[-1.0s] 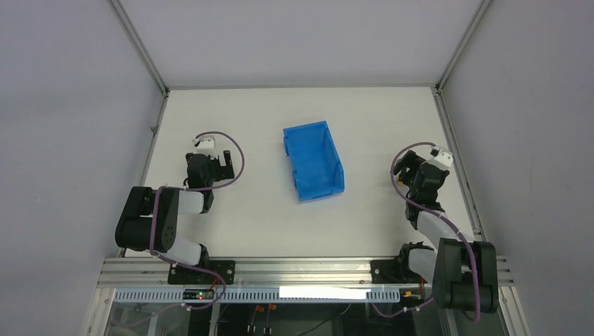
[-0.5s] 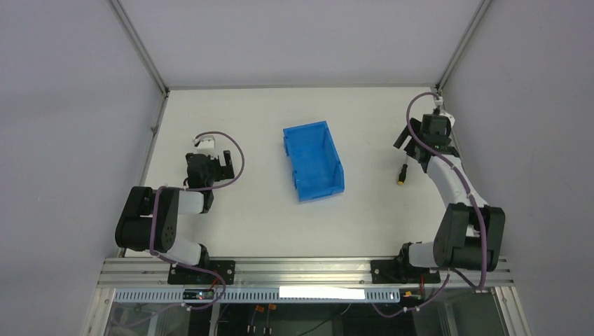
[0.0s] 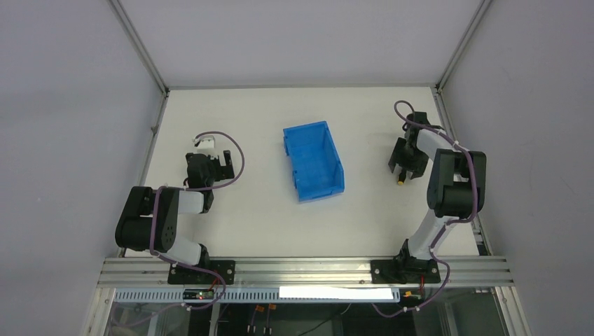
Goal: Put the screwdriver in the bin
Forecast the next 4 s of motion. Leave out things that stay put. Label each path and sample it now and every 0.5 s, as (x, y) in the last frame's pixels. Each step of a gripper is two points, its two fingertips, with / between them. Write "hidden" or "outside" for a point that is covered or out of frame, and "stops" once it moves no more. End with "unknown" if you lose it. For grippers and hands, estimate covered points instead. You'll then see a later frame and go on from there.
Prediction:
screwdriver with black and yellow handle: (404, 169) (403, 167) (403, 132) (373, 123) (331, 148) (314, 165) stops
right gripper: (392, 171)/(411, 177) (399, 170)/(405, 172) (399, 138)/(405, 138) (370, 130)/(377, 130) (330, 154)/(336, 152) (312, 169)/(319, 167) (305, 171)/(323, 167) (319, 153)/(342, 151) (358, 145)/(375, 149)

